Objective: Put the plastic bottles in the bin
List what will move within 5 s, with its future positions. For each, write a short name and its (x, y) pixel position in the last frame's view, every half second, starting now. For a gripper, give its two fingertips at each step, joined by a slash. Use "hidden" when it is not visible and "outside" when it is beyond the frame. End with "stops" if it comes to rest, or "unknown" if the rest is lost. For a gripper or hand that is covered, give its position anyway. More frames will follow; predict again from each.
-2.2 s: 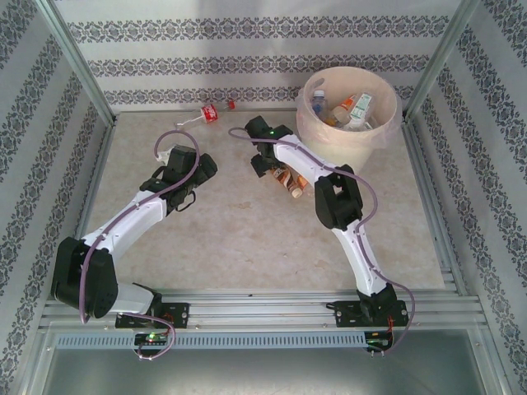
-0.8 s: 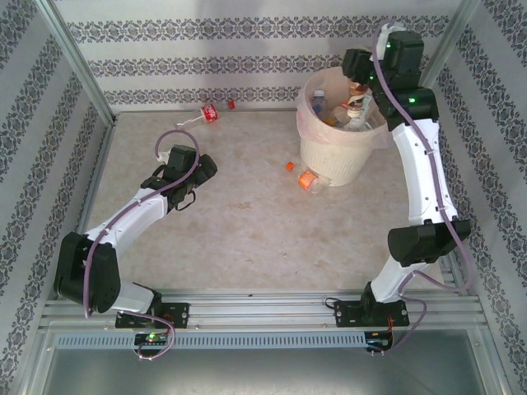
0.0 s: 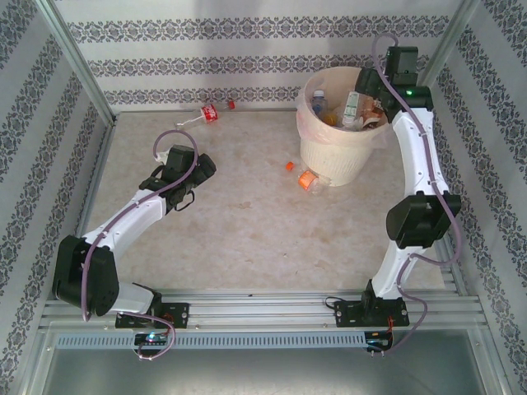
clear bottle with orange label and cap: (306, 179) (306, 179) (306, 179) (306, 179) (306, 179) hidden hidden (287, 188) (284, 170) (310, 105) (334, 84)
robot's right gripper: (367, 80)/(395, 88) (351, 82)/(378, 91) (343, 86)/(370, 94) (296, 113)/(328, 109) (280, 171)/(308, 160) (290, 190)/(314, 176) (289, 194)/(311, 181) (283, 195)/(304, 185) (278, 187)/(292, 182) (290, 108)/(303, 108) (322, 67)/(345, 78)

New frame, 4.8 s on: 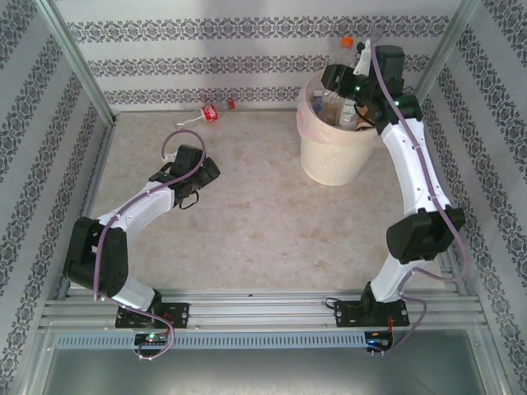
clear bottle with orange label and cap: (338, 70) (327, 104) hidden (328, 105) stops
clear cola bottle with red label: (205, 114) (205, 114) (205, 114) (205, 114) (205, 114) (206, 114) (212, 116) (228, 125) (244, 133) (251, 148) (253, 149)
robot's left gripper: (186, 185)/(210, 170) (186, 184)/(209, 168) (182, 161)/(206, 149) (181, 124)/(206, 126) (170, 107)/(191, 120) (172, 118)/(190, 131) (182, 123)/(193, 131) (189, 134)/(200, 139) (210, 156)/(222, 159) (219, 172)/(229, 174) (221, 172)/(230, 174)
robot's right gripper: (325, 75)/(339, 80) (325, 68)/(352, 80) (293, 86)/(323, 87) (259, 120)/(286, 117) (269, 120)/(298, 118) (272, 116)/(302, 115) (267, 116)/(298, 112) (264, 129)/(293, 113) (258, 176)/(262, 143) (243, 177)/(234, 149) (240, 165)/(236, 152)

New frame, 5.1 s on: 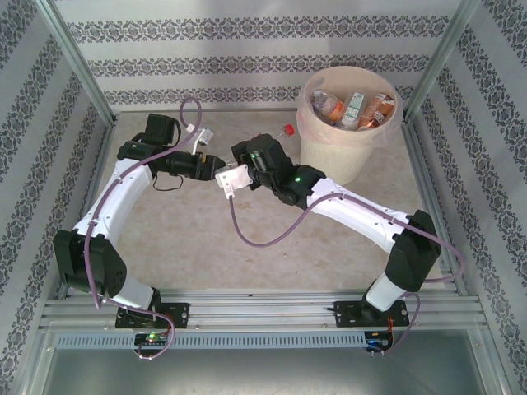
brown-labelled coffee bottle: (379, 112) (379, 112) hidden hidden (375, 114) (377, 115) (380, 117) (383, 120) stops
clear bottle with orange label and cap: (328, 105) (328, 105) (328, 105) (328, 105) (328, 105) (330, 109) (332, 114) stops
clear cola bottle with red label: (254, 149) (267, 106) (339, 49) (340, 65) (340, 81) (344, 92) (350, 100) (356, 108) (361, 110) stops
robot's left gripper: (222, 171)/(230, 172) (197, 128)/(216, 143) (192, 133)/(215, 135) (190, 133)/(213, 132) (189, 133)/(212, 132) (188, 133)/(212, 132) (188, 134)/(212, 133) (179, 138)/(205, 134) (128, 160)/(161, 148) (116, 190)/(146, 177) (139, 197)/(168, 193)
robot's right gripper: (241, 164)/(236, 150) (261, 115)/(264, 100) (326, 55)/(338, 42) (322, 61)/(335, 50) (319, 75)/(341, 55) (312, 43)/(335, 35) (317, 75)/(331, 73) (319, 74)/(341, 71) (325, 103)/(359, 95) (347, 173)/(379, 177) (351, 180)/(379, 185)

